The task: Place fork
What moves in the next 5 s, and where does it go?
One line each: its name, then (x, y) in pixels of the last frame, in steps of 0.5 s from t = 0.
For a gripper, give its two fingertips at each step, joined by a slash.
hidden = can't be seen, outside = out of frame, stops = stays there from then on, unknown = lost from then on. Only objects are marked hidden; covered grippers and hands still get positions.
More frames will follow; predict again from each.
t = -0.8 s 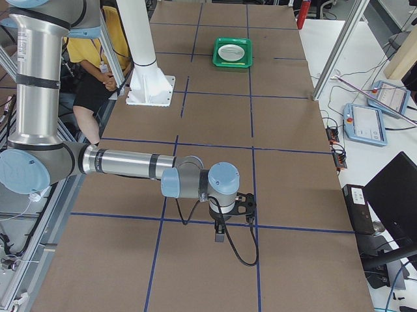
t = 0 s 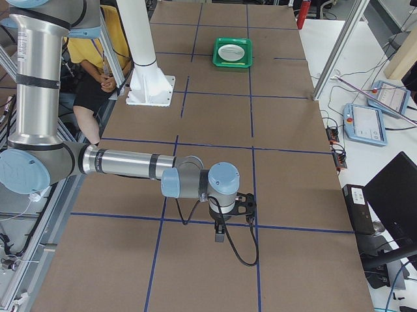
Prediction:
right gripper: outside outside (235, 37)/(235, 35) (232, 43)/(232, 41) (230, 49)/(230, 47) (228, 51)/(228, 49) (226, 53)/(226, 51) (226, 53)/(226, 51) (227, 52)/(227, 51) (227, 49)/(227, 48) (227, 47)/(227, 45)

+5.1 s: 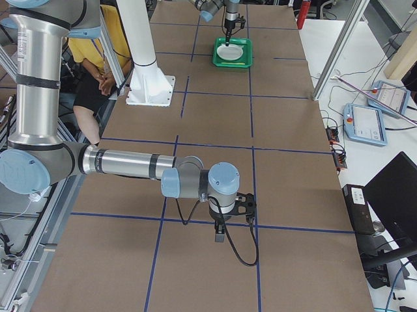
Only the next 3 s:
pale plastic fork: (233, 45) (236, 41) (239, 38) (238, 41) stops
right gripper: (227, 46)/(227, 45) (231, 42)/(231, 40) (234, 39)/(234, 37) (233, 39)/(233, 37) (233, 40)/(233, 38) outside outside

